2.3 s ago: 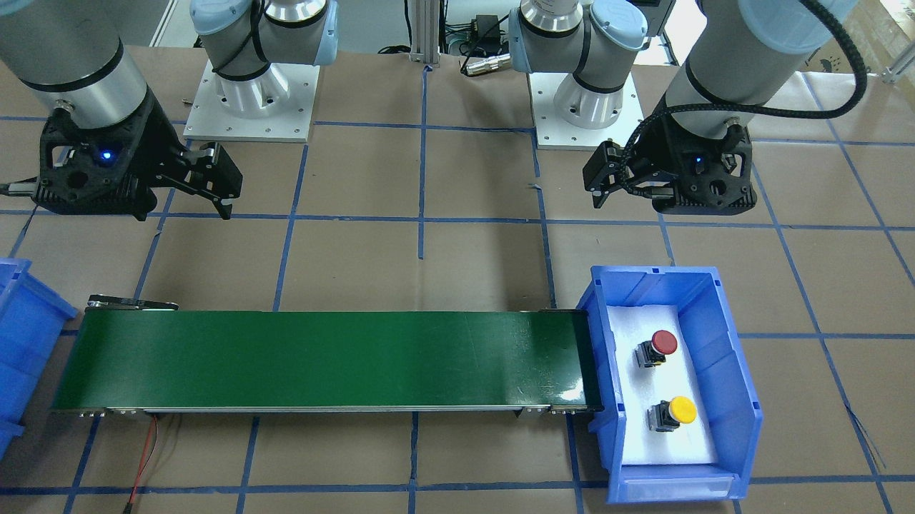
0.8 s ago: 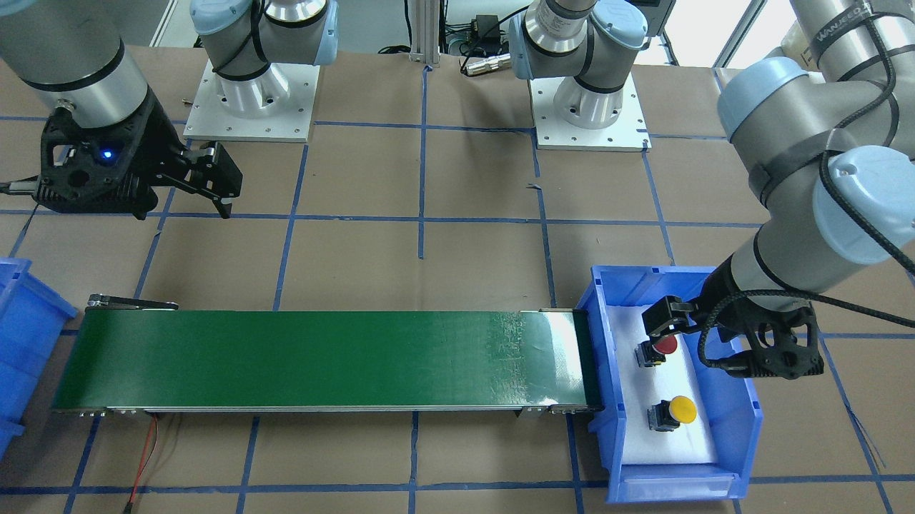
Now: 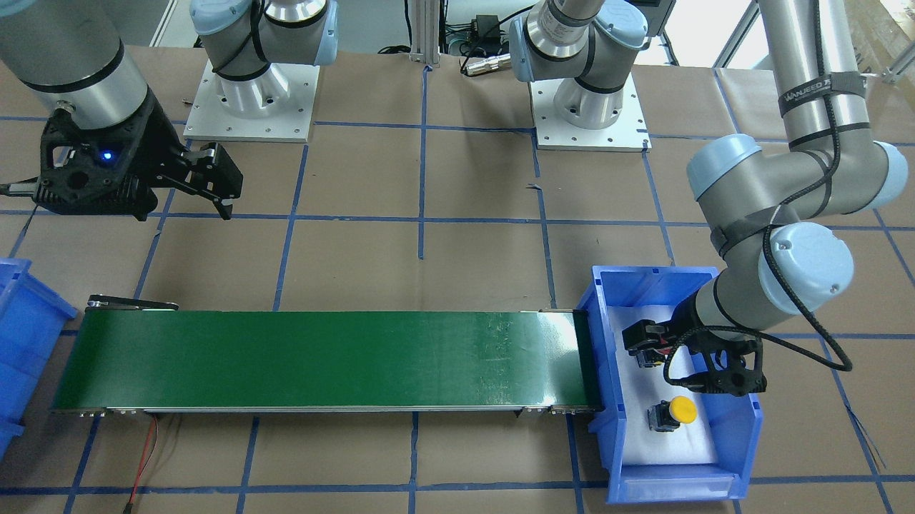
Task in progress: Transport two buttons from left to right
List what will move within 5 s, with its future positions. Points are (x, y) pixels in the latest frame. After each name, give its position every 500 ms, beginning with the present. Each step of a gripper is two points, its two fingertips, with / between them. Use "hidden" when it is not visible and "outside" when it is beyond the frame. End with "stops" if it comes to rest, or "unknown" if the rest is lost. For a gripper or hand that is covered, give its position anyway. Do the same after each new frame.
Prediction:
red push button: (658, 348) (658, 348) (658, 349) (662, 352) (654, 358) (574, 371) (528, 372) (518, 364) (512, 359) (505, 356) (496, 356)
robot's left gripper: (686, 348)/(631, 349) (677, 351)/(627, 351) (665, 351)/(638, 352) (676, 355)/(653, 355) (668, 357)/(644, 356) (576, 364)/(551, 362) (537, 372)/(514, 369) (532, 361)/(507, 358) (574, 360)/(513, 354) (683, 385)/(619, 382) (714, 406)/(654, 398)
robot's right gripper: (226, 214)/(149, 215) (227, 214)/(150, 215) (226, 215)/(148, 216) (221, 217)/(143, 217) (215, 218)/(136, 217) (212, 228)/(131, 228) (212, 225)/(132, 225) (210, 211)/(130, 213) (207, 215)/(127, 223) (197, 225)/(122, 254) (173, 242)/(114, 286)

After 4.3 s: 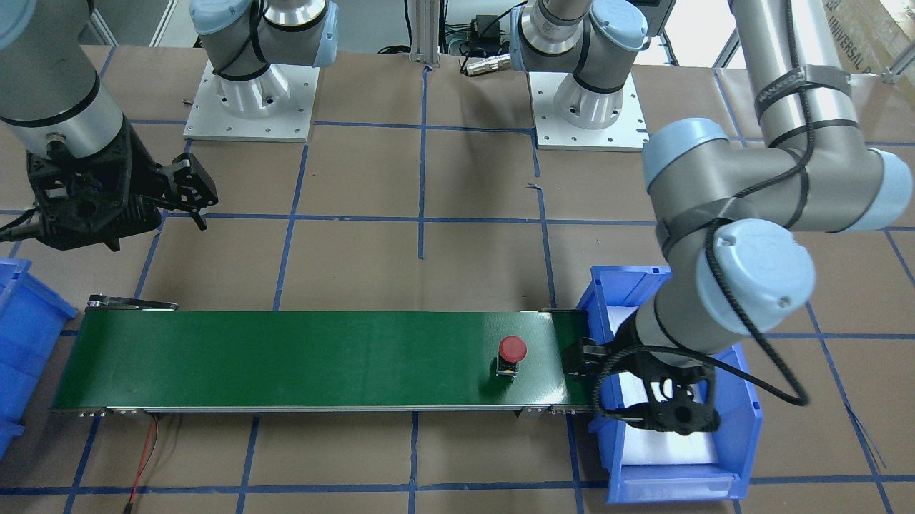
red push button: (509, 356) (500, 356) (491, 356) (482, 356) (473, 356) (464, 356) (455, 356) (447, 356) (438, 356) (428, 356) (419, 356)
yellow push button: hidden hidden hidden (673, 413) (678, 418) (649, 387) (616, 352) (558, 356) (533, 361) (529, 363) (523, 363)
robot's left gripper: (634, 376)/(571, 373) (711, 390)/(649, 385) (703, 420)/(645, 411) (695, 418)/(645, 411) (685, 415)/(664, 412) (694, 392)/(671, 388) (626, 353)/(602, 351) (552, 350)/(529, 349) (543, 356)/(522, 356) (551, 358)/(520, 359) (582, 362)/(520, 364)
robot's right gripper: (202, 224)/(122, 242) (185, 230)/(119, 267) (164, 251)/(111, 299) (148, 273)/(107, 326) (146, 286)/(121, 340) (148, 287)/(128, 342) stops

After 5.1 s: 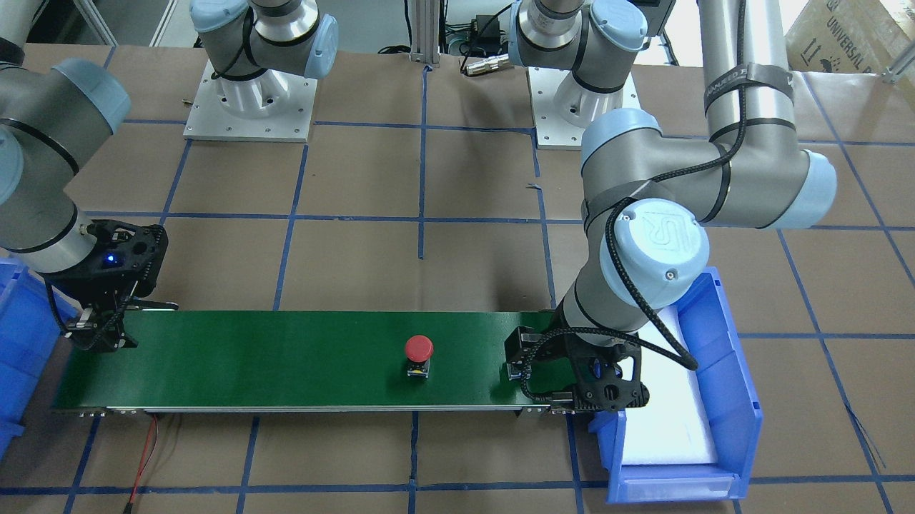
red push button: (417, 356) (408, 356) (399, 357) (390, 357) (380, 357) (371, 357) (361, 357) (351, 357) (342, 357) (332, 357) (323, 357)
yellow push button: (522, 363) (512, 362) (502, 360) (492, 360) (483, 360) (474, 359) (464, 358) (455, 358) (446, 358) (437, 358) (427, 358)
robot's left gripper: (586, 362)/(524, 364) (654, 319)/(586, 321) (681, 243)/(609, 244) (661, 233)/(589, 232) stops
robot's right gripper: (151, 289)/(132, 343) (152, 289)/(134, 344) (149, 292)/(131, 347) (148, 293)/(130, 348) (136, 303)/(116, 360) (135, 314)/(116, 372) (135, 315)/(115, 372) (142, 310)/(123, 367) stops

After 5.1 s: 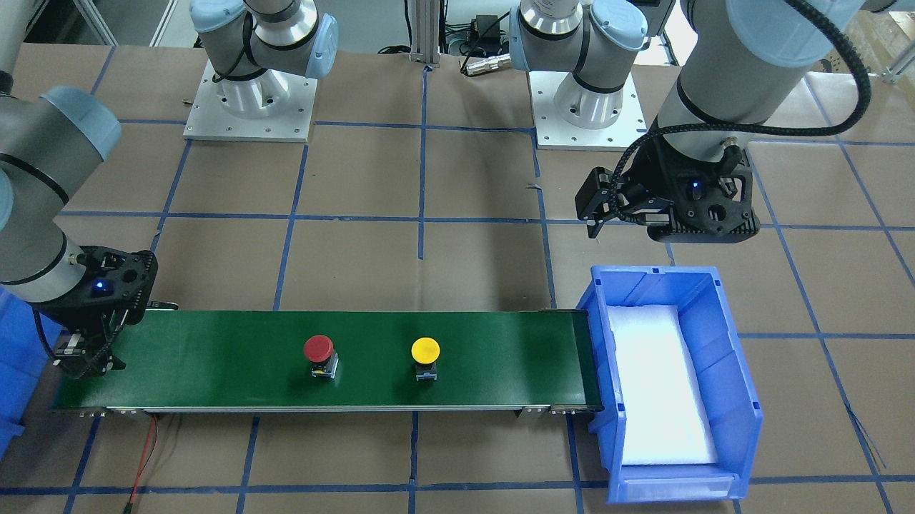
red push button: (322, 357) (311, 357) (301, 357) (291, 357) (281, 357) (272, 357) (263, 357) (254, 357) (244, 358) (234, 358) (225, 358)
yellow push button: (426, 358) (416, 358) (405, 358) (395, 358) (386, 358) (376, 358) (367, 358) (358, 358) (349, 358) (339, 358) (329, 358)
robot's right gripper: (138, 308)/(120, 365) (137, 311)/(119, 367) (142, 311)/(123, 368) (155, 309)/(137, 364) (167, 312)/(152, 368) (160, 315)/(144, 372) (158, 316)/(141, 373) stops

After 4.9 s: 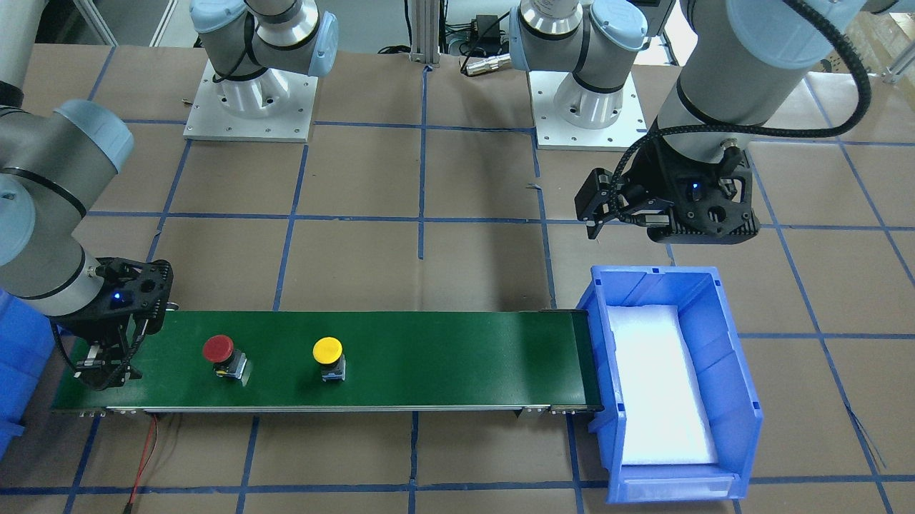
red push button: (226, 358) (216, 358) (207, 358) (197, 358) (187, 358) (177, 358) (168, 358) (159, 358) (143, 358) (125, 357) (108, 356)
yellow push button: (330, 358) (320, 358) (310, 358) (300, 358) (291, 358) (281, 358) (272, 358) (263, 358) (253, 358) (244, 358) (234, 358)
robot's right gripper: (150, 317)/(136, 374) (153, 314)/(136, 371) (152, 315)/(134, 372) (152, 317)/(131, 374) (155, 315)/(134, 372) (155, 316)/(134, 373) (155, 317)/(134, 373) (155, 317)/(134, 374) (154, 318)/(133, 374) (141, 338)/(133, 360) (121, 343)/(111, 365)

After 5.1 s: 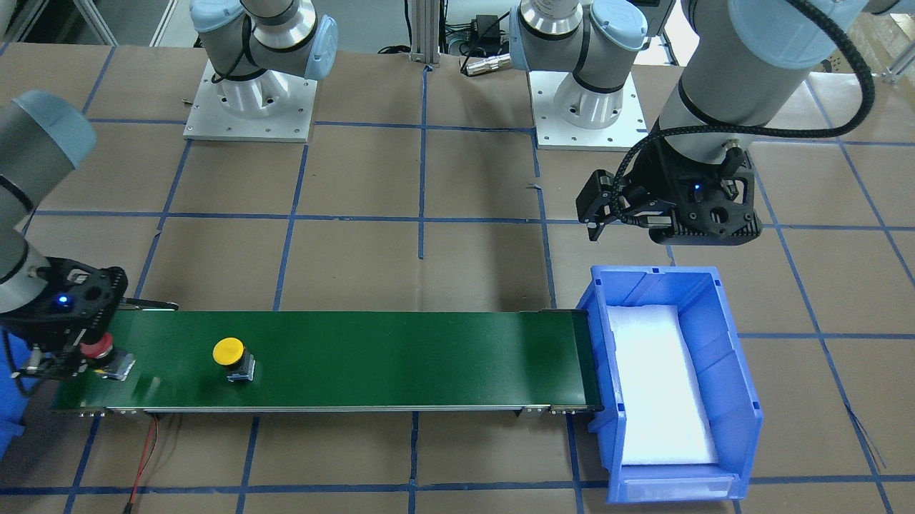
yellow push button: (233, 358) (223, 359) (213, 359) (203, 360) (193, 360) (185, 360) (175, 360) (166, 360) (157, 360) (148, 360) (140, 361)
robot's right gripper: (107, 343)/(96, 366) outside outside outside outside outside (16, 325)/outside (74, 336)/(55, 398) (111, 339)/(94, 400) (129, 338)/(114, 398) (137, 335)/(123, 393)

